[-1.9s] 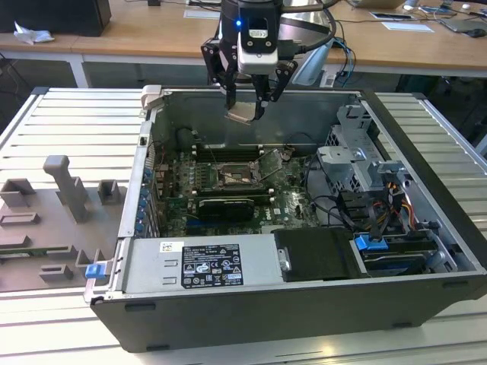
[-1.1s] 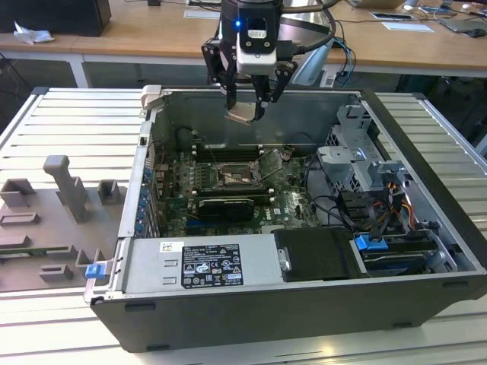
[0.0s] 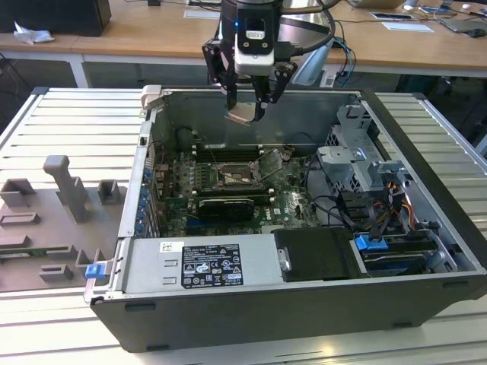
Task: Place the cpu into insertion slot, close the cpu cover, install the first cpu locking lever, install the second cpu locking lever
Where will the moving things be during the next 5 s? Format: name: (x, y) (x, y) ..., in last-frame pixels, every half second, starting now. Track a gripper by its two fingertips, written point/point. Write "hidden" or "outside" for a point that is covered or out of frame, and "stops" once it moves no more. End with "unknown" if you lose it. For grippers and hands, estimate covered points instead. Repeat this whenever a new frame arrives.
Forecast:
gripper: (257, 119)/(233, 110) (257, 120)/(233, 111) (257, 120)/(234, 111) (257, 121)/(234, 111) (257, 122)/(234, 112) (257, 122)/(234, 112) (257, 123)/(234, 113) (257, 124)/(235, 114) (257, 127)/(237, 115) stops

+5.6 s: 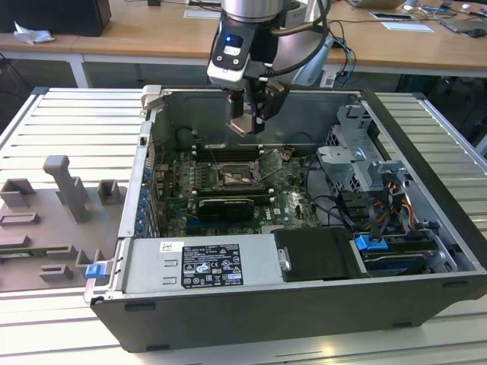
silver CPU chip: (244, 124) (244, 125) (244, 126) (244, 127) (244, 128) (244, 129) (244, 130) (244, 131) (244, 133) stops
gripper: (256, 133)/(239, 120) (256, 134)/(239, 121) (255, 135)/(239, 122) (255, 136)/(239, 123) (255, 137)/(239, 123) (255, 138)/(239, 124) (255, 139)/(239, 125) (255, 140)/(239, 126) (255, 141)/(239, 127) (254, 142)/(239, 128) (254, 145)/(240, 131)

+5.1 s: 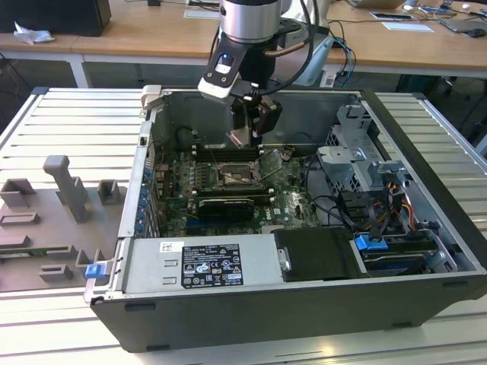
gripper: (253, 146)/(240, 131) (253, 147)/(241, 132) (253, 148)/(241, 133) (253, 149)/(242, 134) (252, 150)/(242, 135) (252, 151)/(243, 135) (252, 152)/(243, 136) (252, 153)/(243, 137) stops

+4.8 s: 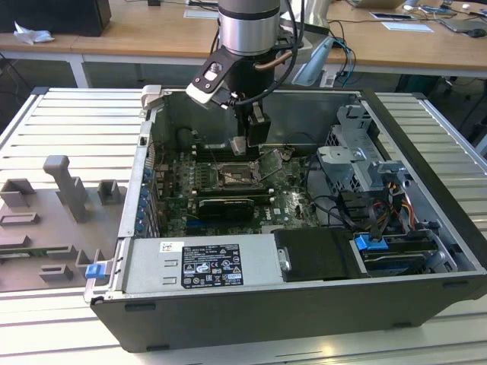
silver CPU chip: (243, 144) (243, 145) (243, 147) (243, 150) (243, 152) (243, 155) (242, 158) (242, 160) (241, 162) (241, 164) (240, 166)
gripper: (251, 155)/(244, 139) (251, 157)/(244, 140) (250, 158)/(245, 141) (250, 159)/(245, 142) (249, 163)/(246, 147) (248, 167)/(245, 150) (248, 169)/(245, 153) (247, 172)/(244, 155) (247, 174)/(244, 157) stops

